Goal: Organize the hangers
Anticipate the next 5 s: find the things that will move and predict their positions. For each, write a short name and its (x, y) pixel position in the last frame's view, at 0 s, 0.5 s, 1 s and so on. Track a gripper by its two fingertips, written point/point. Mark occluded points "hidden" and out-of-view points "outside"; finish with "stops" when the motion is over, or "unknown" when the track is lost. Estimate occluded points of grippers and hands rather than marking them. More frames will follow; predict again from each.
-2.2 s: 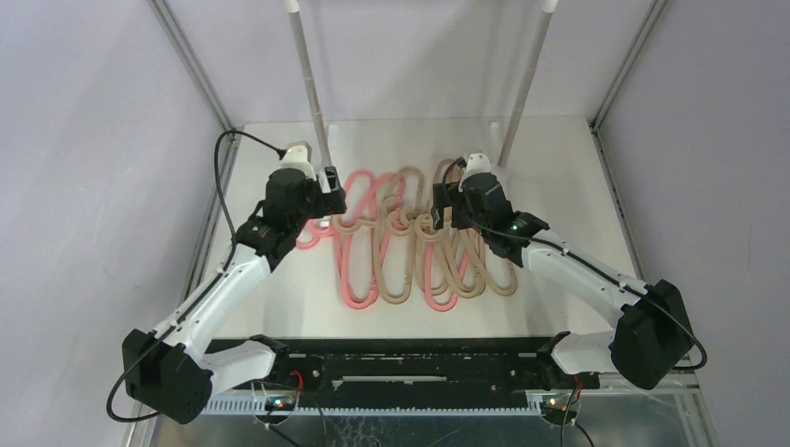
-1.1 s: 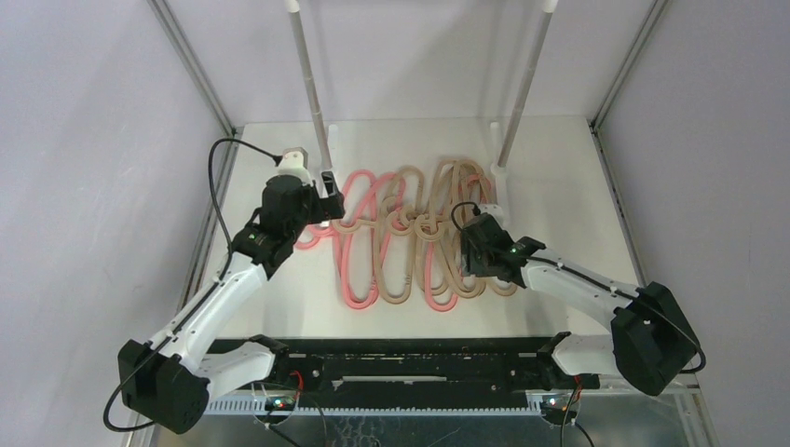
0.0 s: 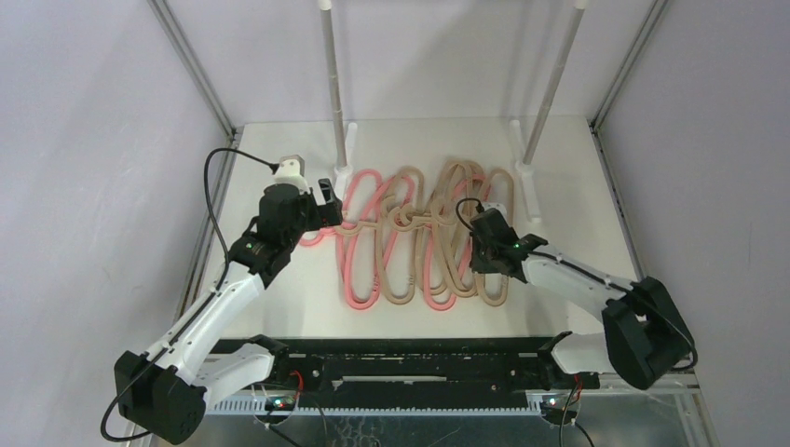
beige hanger: (490, 233) (451, 185) (412, 93) (396, 53) (384, 51) (386, 54) (368, 62) (348, 68) (362, 66) (369, 70) (373, 68)
beige hanger: (457, 226) (457, 226) (457, 226) (457, 226) (457, 226) (457, 226) (457, 226) (457, 226) (457, 226) (456, 223) (458, 198)
robot's right gripper: (476, 265)/(476, 265) (448, 240)/(448, 240) (407, 117)/(407, 117) (387, 74)/(387, 74) (367, 83)/(367, 83) (360, 88)/(371, 98) (404, 120)/(429, 127) (432, 242)/(451, 239) (436, 266)/(452, 262) (445, 265)/(445, 265) (451, 241)/(451, 241)

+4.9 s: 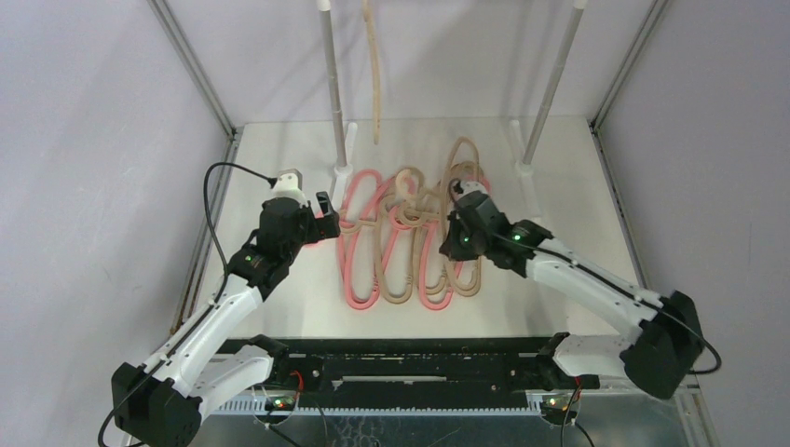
beige hanger: (454, 210) (461, 141) (418, 71) (393, 63) (389, 60) (392, 63) (377, 67) (390, 66) (381, 69) (384, 66) (377, 65)
beige hanger: (459, 227) (459, 227) (459, 227) (459, 227) (459, 227) (459, 227) (459, 227) (459, 227) (459, 227) (460, 228) (449, 165)
robot's right gripper: (448, 249)/(448, 249) (449, 189)/(449, 189) (410, 110)/(410, 110) (385, 91)/(385, 91) (379, 88)/(379, 88) (381, 94)/(389, 104) (417, 117)/(440, 123) (427, 249)/(456, 244) (443, 271)/(460, 268) (451, 269)/(451, 269) (456, 217)/(456, 217)

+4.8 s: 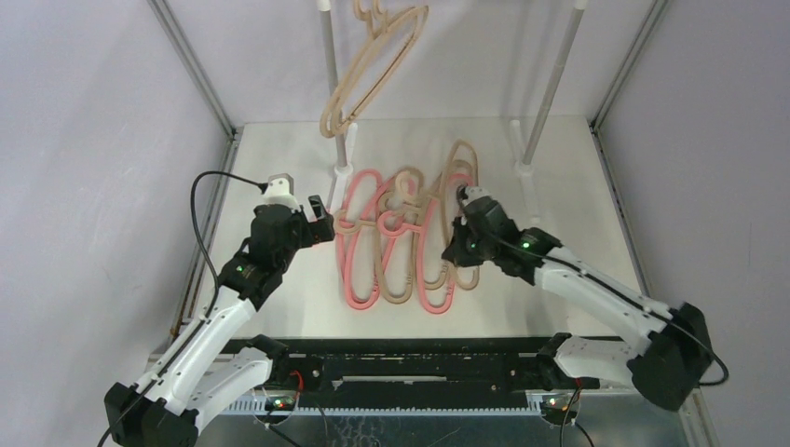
beige hanger: (454, 211) (443, 111) (431, 65) (421, 57) (411, 59) (402, 64) (391, 68) (394, 68) (397, 68) stops
pink hanger: (438, 238) (438, 238) (438, 238) (438, 238) (438, 238) (438, 238) (438, 238) (438, 238) (437, 238) (433, 237) (457, 213)
robot's right gripper: (450, 254)/(450, 254) (439, 170)/(439, 170) (419, 101)/(419, 101) (406, 89)/(406, 89) (389, 92)/(389, 92) (391, 107)/(401, 115) (431, 115)/(454, 120) (442, 177)/(473, 177) (415, 268)/(441, 259) (419, 282)/(427, 280) (429, 272)/(429, 272)

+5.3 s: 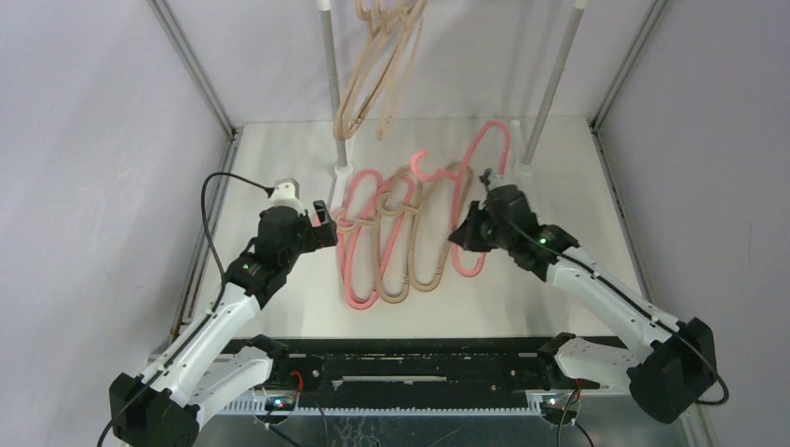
pink hanger: (475, 194) (479, 134) (483, 66) (498, 59) (532, 59) (540, 60) (536, 64) (542, 67) (543, 70) (542, 64) (542, 63)
robot's right gripper: (455, 238)/(455, 238) (464, 182)/(464, 182) (464, 101)/(464, 101) (468, 79)/(468, 79) (500, 84)/(500, 84) (510, 88)/(513, 105) (525, 115)/(541, 131) (461, 208)/(487, 210) (413, 262)/(435, 260) (405, 261)/(416, 260) (414, 258)/(419, 257)

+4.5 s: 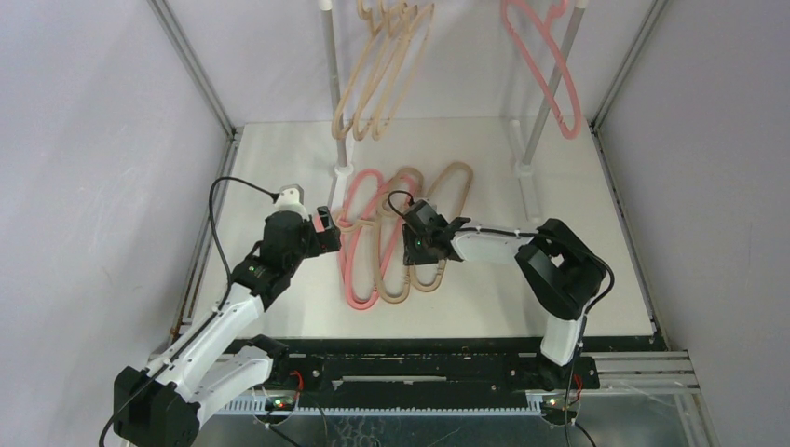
beige hanger: (436, 223) (436, 220) (441, 219) (458, 205) (467, 165) (464, 108) (454, 72) (439, 60) (423, 64) stops
robot's right gripper: (405, 261)/(416, 260) (414, 257)/(419, 256) (432, 250)/(436, 250) (453, 227)/(456, 228) (465, 192)/(468, 194) (461, 142)/(463, 144) (449, 98)/(449, 101) (433, 79)/(433, 82) (417, 90)/(418, 99) (436, 109)/(452, 127) (415, 204)/(448, 202)

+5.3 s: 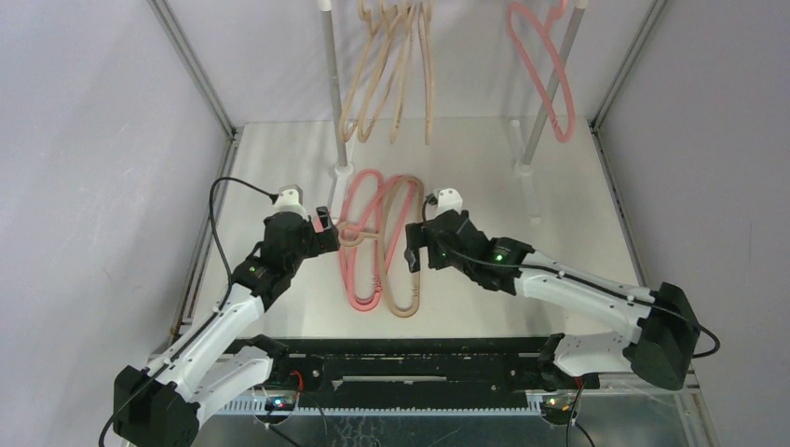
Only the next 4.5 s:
beige hanger: (396, 243) (396, 243) (396, 243) (398, 242) (400, 241) (402, 240) (420, 220) (438, 197) (452, 188) (463, 202)
robot's right gripper: (409, 253)/(442, 243) (389, 276)/(420, 263) (387, 297)/(416, 281) (380, 303)/(408, 288) (383, 299)/(401, 289) (401, 291)/(401, 291) (426, 266)/(426, 266) (450, 232)/(450, 232) (445, 240)/(445, 240) (459, 267)/(459, 267)

